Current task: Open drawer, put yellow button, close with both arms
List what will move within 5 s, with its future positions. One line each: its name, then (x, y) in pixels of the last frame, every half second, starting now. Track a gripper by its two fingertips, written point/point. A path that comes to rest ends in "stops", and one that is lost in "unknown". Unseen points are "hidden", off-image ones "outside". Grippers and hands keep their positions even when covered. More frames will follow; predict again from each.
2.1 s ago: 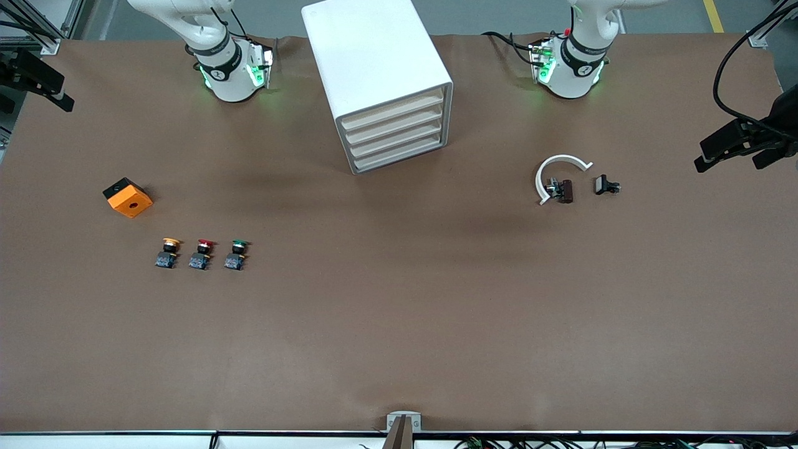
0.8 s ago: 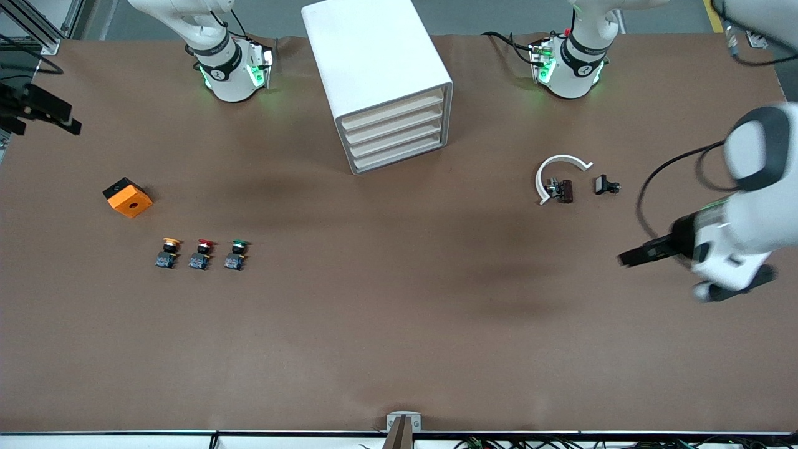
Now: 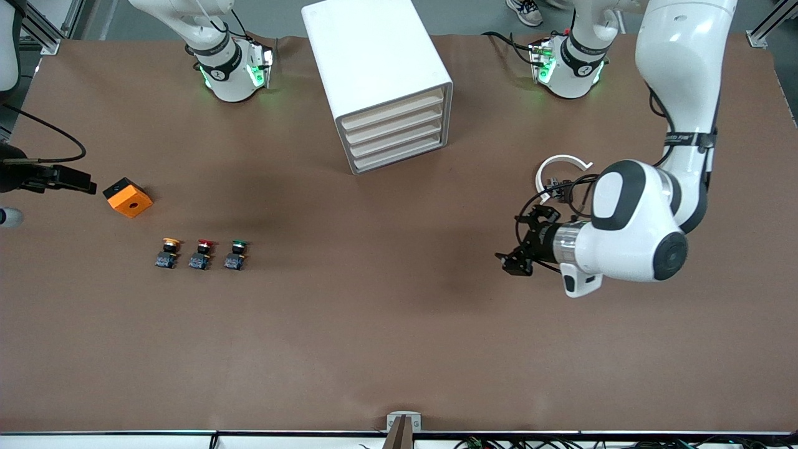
yellow push button: (168, 253) (168, 253) (168, 253) (168, 253) (168, 253) (168, 253) (165, 250) (158, 237) (192, 215) (217, 190) (246, 175)
white drawer: (379, 62) (379, 62) (379, 62) (379, 62) (379, 62) (379, 62) (379, 62) (379, 62) (379, 63) (383, 71) (392, 91)
robot's left gripper: (498, 254)/(516, 220) (471, 203)/(485, 169) (447, 178)/(458, 149) (430, 167)/(435, 147) (415, 146)/(417, 132) (411, 136)/(412, 124) (411, 124)/(411, 115) (407, 113)/(407, 106) (406, 109)/(406, 106) (410, 115)/(410, 112) (422, 133)/(422, 130)
robot's right gripper: (45, 189)/(93, 191) (76, 230)/(115, 238) (105, 253)/(138, 261) (127, 262)/(158, 269) (138, 262)/(169, 267) (148, 260)/(174, 262) (158, 257)/(171, 259) (151, 243)/(164, 246) (189, 222)/(202, 229) (211, 192)/(224, 203) (234, 178)/(246, 191)

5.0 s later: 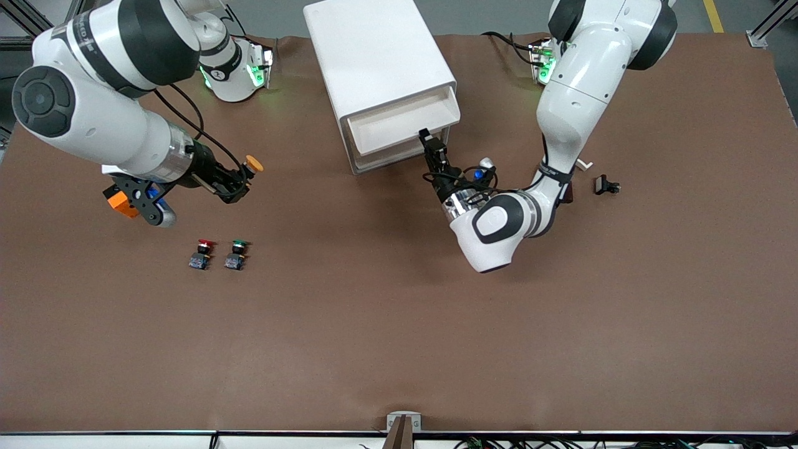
yellow push button: (244, 175) (286, 173) (349, 160) (412, 142) (429, 136) (428, 132) (429, 133) (430, 136) (431, 141) (426, 143) hidden
white drawer: (391, 90) (401, 107) (402, 116) (398, 120) stops
robot's left gripper: (421, 132)/(421, 129) (432, 148)/(432, 145) (441, 158)/(441, 155) (453, 162)/(454, 154) (456, 170)/(459, 150) (455, 176)/(467, 148) (479, 188)/(504, 158) (469, 209)/(496, 181) (460, 222)/(489, 195) (438, 230)/(469, 205) (419, 230)/(451, 208)
robot's right gripper: (233, 178)/(245, 191) (266, 179)/(277, 194) (345, 156)/(354, 170) (401, 144)/(409, 157) (417, 137)/(426, 150) (409, 137)/(419, 149) (409, 137)/(420, 147) (408, 140)/(420, 151) (400, 134)/(428, 157) (371, 159)/(404, 179) (307, 207)/(346, 222)

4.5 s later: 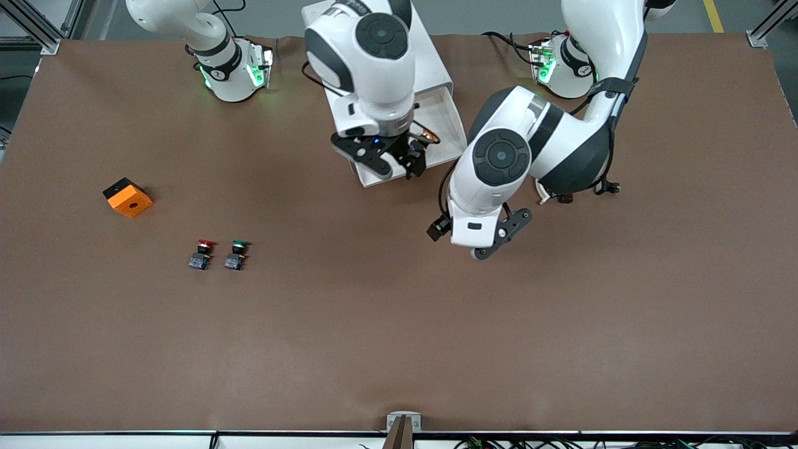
white drawer: (399, 122) (399, 122) (399, 122) (399, 122) (397, 119) (393, 107) (385, 82) (380, 66) stops
robot's left gripper: (441, 230)/(471, 204) (421, 230)/(454, 208) (401, 218)/(434, 200) (389, 204)/(423, 188) (375, 189)/(410, 175) (369, 179)/(402, 165) (359, 151)/(391, 137) (354, 138)/(386, 123) (355, 138)/(386, 123) (376, 173)/(406, 153) (459, 204)/(490, 177)
robot's right gripper: (376, 155)/(409, 176) (314, 203)/(353, 218) (216, 240)/(259, 246) (139, 227)/(185, 228) (69, 204)/(119, 202) (71, 200)/(121, 199) (54, 190)/(106, 191) (27, 167)/(83, 169) (14, 146)/(67, 151) (34, 141)/(84, 145) (44, 136)/(94, 138)

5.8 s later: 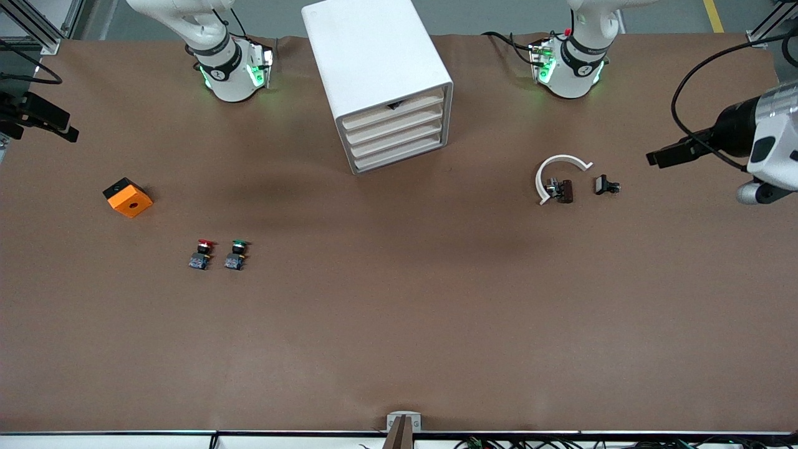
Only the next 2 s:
robot's left gripper: (650, 159)/(691, 139) (704, 122)/(752, 109) (693, 139)/(750, 132) (693, 155)/(749, 149) (695, 172)/(749, 168)

